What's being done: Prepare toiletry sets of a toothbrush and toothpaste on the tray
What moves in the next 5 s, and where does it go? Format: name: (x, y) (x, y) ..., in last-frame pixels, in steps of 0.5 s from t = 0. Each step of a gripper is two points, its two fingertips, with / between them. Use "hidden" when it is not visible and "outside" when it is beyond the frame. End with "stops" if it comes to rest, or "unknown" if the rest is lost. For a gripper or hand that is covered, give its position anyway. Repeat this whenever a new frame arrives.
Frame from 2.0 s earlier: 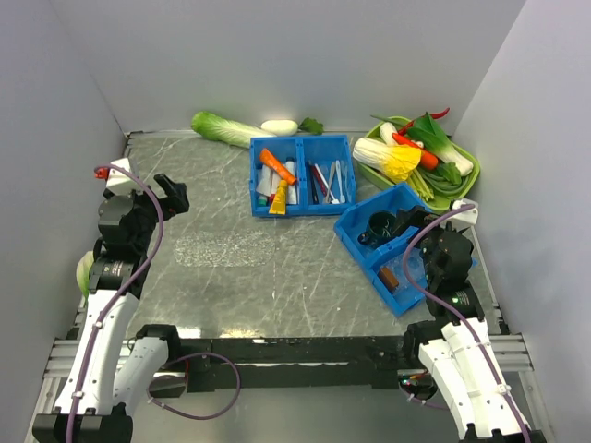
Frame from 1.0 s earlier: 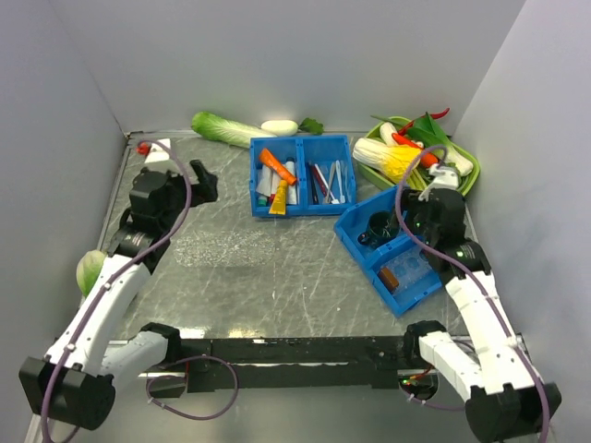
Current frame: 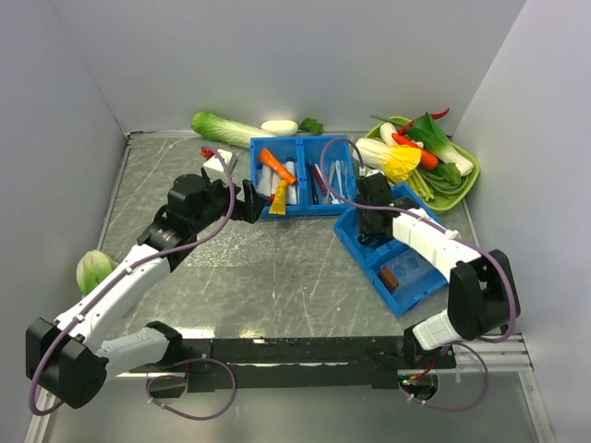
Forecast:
dark green mug: (380, 229) (380, 229) (380, 225) (377, 217) (364, 224) (357, 230) (354, 233) (340, 244) (325, 249) (312, 254) (305, 254)
robot's left gripper: (241, 189)/(267, 199) (248, 191)/(273, 203) (278, 210)/(296, 229) (301, 217)/(317, 239) (338, 227)/(353, 253) (334, 230)/(344, 244) (338, 239)/(340, 242) (321, 249)/(323, 252) (296, 262)/(298, 265) stops
robot's right gripper: (365, 227)/(373, 226) (370, 225)/(370, 225) (375, 222)/(375, 222) (368, 208)/(368, 208) (348, 218)/(348, 218) (340, 223)/(340, 223) (341, 225)/(341, 225) (329, 225)/(344, 223) (336, 224)/(355, 222) (326, 245)/(343, 242) (326, 246)/(326, 246)

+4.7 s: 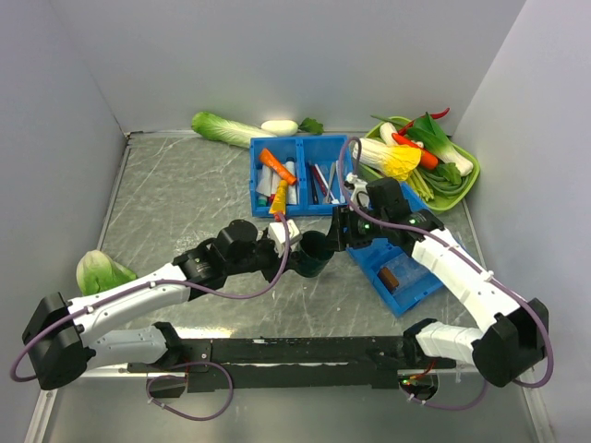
dark green mug: (311, 254) (302, 255) (292, 255) (285, 255) (280, 256) (273, 259) (267, 261) (265, 260) (267, 258) stops
robot's left gripper: (296, 259)/(298, 262) (292, 250)/(301, 265) (277, 223)/(298, 235) (264, 237)/(288, 241) (273, 246)/(276, 247) (266, 247)/(266, 248) (260, 246)/(260, 247) (247, 236)/(268, 248) (246, 229)/(271, 231) (249, 251)/(267, 248) (259, 255)/(262, 255)
robot's right gripper: (323, 247)/(337, 244) (326, 245)/(326, 245) (321, 242)/(321, 242) (303, 248)/(303, 248) (300, 249)/(300, 249) (280, 248)/(296, 246) (273, 251)/(284, 248) (279, 247)/(279, 247) (287, 247)/(287, 247) stops

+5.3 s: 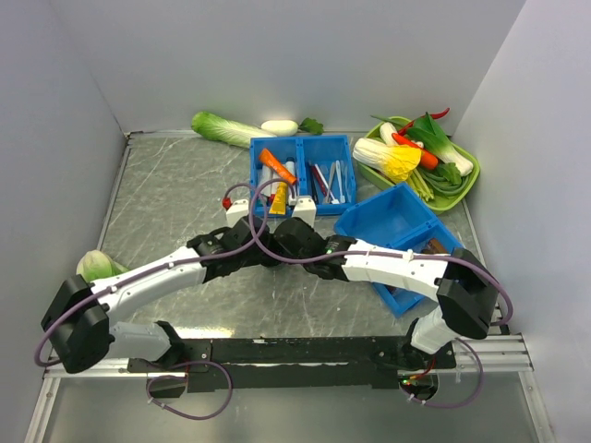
dark green mug: (268, 251) (251, 242) (225, 231) (200, 234) (184, 237) stops
robot's left gripper: (258, 252)/(258, 252) (244, 243)/(245, 243) (197, 227)/(197, 227) (171, 239)/(171, 239) (168, 239)/(168, 239) (169, 242)/(169, 242) (171, 244)/(171, 244) (171, 245)/(172, 244) (169, 245)/(176, 242) (165, 242)/(179, 236) (157, 237)/(177, 227)
robot's right gripper: (285, 247)/(288, 247) (284, 244)/(303, 242) (315, 239)/(340, 239) (339, 236)/(364, 239) (341, 238)/(367, 241) stops

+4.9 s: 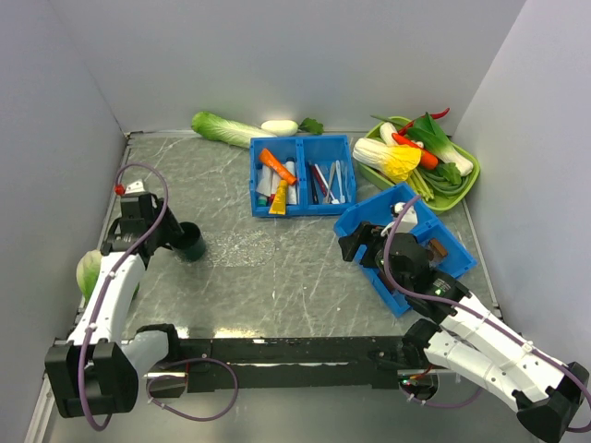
robot's left gripper: (158, 237)/(177, 227) (145, 204)/(169, 196) (197, 163)/(221, 162) (227, 179)/(251, 183) (250, 190)/(273, 197) stops
robot's right gripper: (341, 239)/(367, 242) (348, 242)/(376, 247) (367, 246)/(389, 255) (387, 260)/(406, 271) (393, 253)/(414, 260) (384, 265)/(400, 270) (376, 273)/(393, 275) (378, 273)/(396, 275) (379, 268)/(399, 271) (380, 274)/(398, 275) (382, 275)/(395, 276)

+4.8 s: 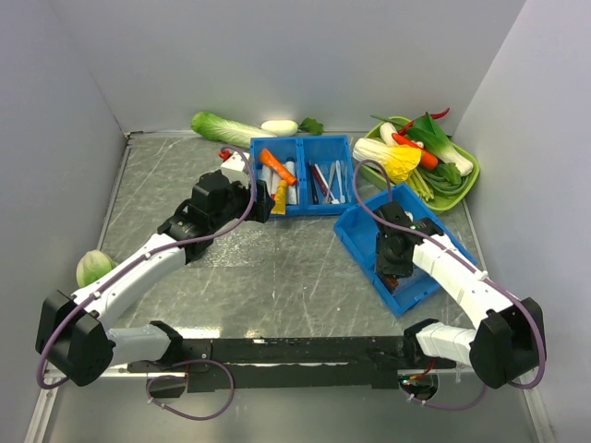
clear holder with brown ends: (412, 267) (412, 268) (413, 270) (412, 270) (406, 270) (399, 271) (392, 274) stops
robot's left gripper: (249, 194)/(274, 202) (248, 194)/(274, 201) (248, 194)/(274, 201) (248, 194)/(274, 201) (250, 195)/(276, 202) (251, 195)/(276, 202) (251, 195)/(277, 202) (251, 195)/(277, 202) (251, 195)/(277, 202) (253, 196)/(278, 203) (275, 203)/(296, 216)
robot's right gripper: (382, 275)/(396, 276) (385, 274)/(395, 274) (386, 270)/(394, 270) (388, 260)/(396, 260) (384, 256)/(392, 257) (374, 257)/(381, 257) (365, 260)/(372, 260) (363, 259)/(376, 259) (362, 261)/(379, 262) (360, 265)/(375, 267) (361, 264)/(373, 266)

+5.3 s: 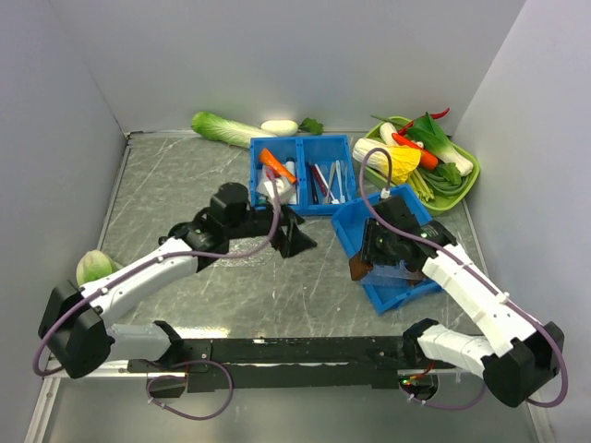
clear holder with brown ends: (387, 269) (380, 268) (380, 268) (379, 268) (377, 268) (374, 268) (365, 266) (344, 253) (327, 246) (325, 250) (323, 250)
robot's left gripper: (305, 222)/(317, 244) (340, 255)/(345, 288) (352, 255)/(358, 289) (356, 248)/(364, 282) (357, 259)/(363, 285) (359, 261)/(364, 283) (351, 263)/(356, 285) (322, 243)/(330, 265) (303, 242)/(311, 265) stops
robot's right gripper: (361, 258)/(373, 260) (357, 256)/(369, 258) (357, 259)/(369, 260) (353, 259)/(364, 260) (352, 259)/(363, 260) (354, 260)/(365, 261) (365, 241)/(387, 244) (376, 238)/(400, 242) (366, 241)/(386, 243) (352, 246)/(368, 246) (349, 245)/(359, 245)

